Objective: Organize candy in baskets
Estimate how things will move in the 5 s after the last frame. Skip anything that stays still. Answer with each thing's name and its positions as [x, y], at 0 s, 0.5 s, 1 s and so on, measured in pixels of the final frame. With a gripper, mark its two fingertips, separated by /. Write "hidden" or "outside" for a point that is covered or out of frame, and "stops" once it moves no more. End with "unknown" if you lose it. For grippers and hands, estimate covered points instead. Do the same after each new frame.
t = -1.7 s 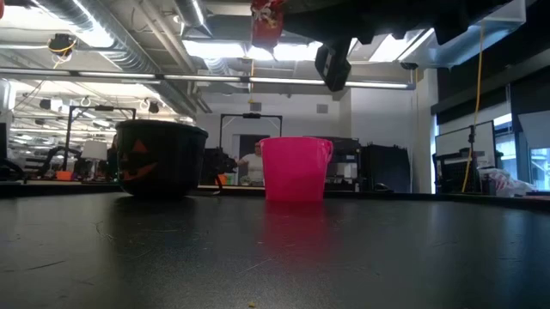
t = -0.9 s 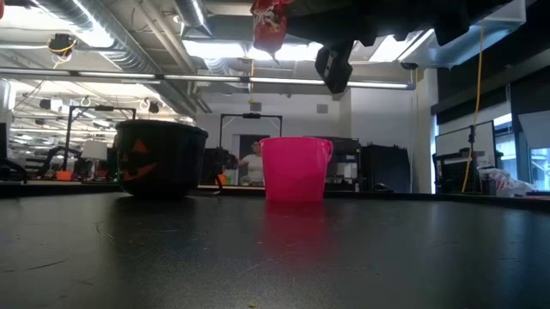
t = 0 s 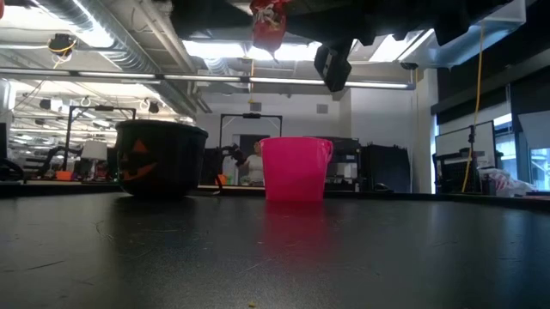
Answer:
red candy packet: [269, 23] [271, 25] [272, 24] [256, 25] hidden hidden hidden hidden hidden hidden hidden
left gripper: [256, 20]/[232, 0] [275, 53]/[264, 16] [280, 45]/[277, 26] [266, 40]/[264, 28] outside outside outside outside outside outside outside
right gripper: [270, 22]/[271, 12] [269, 24]/[270, 13] [269, 25]/[270, 13] [267, 30]/[270, 3] [269, 32]/[273, 0] [270, 31]/[274, 0] [269, 28]/[273, 0] [268, 25]/[272, 0] [282, 5]/[288, 0] outside outside

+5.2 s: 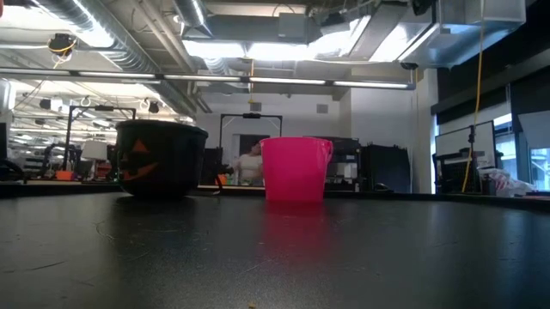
left gripper: outside outside outside outside [128, 8]/[113, 3] [130, 26]/[116, 12] [132, 40]/[119, 18] stops
right gripper: outside outside outside outside [449, 25]/[466, 4] [448, 28]/[466, 6] [447, 32]/[466, 10] [443, 43]/[461, 22] [438, 54]/[456, 34] [436, 61]/[451, 41] [435, 64]/[449, 45]

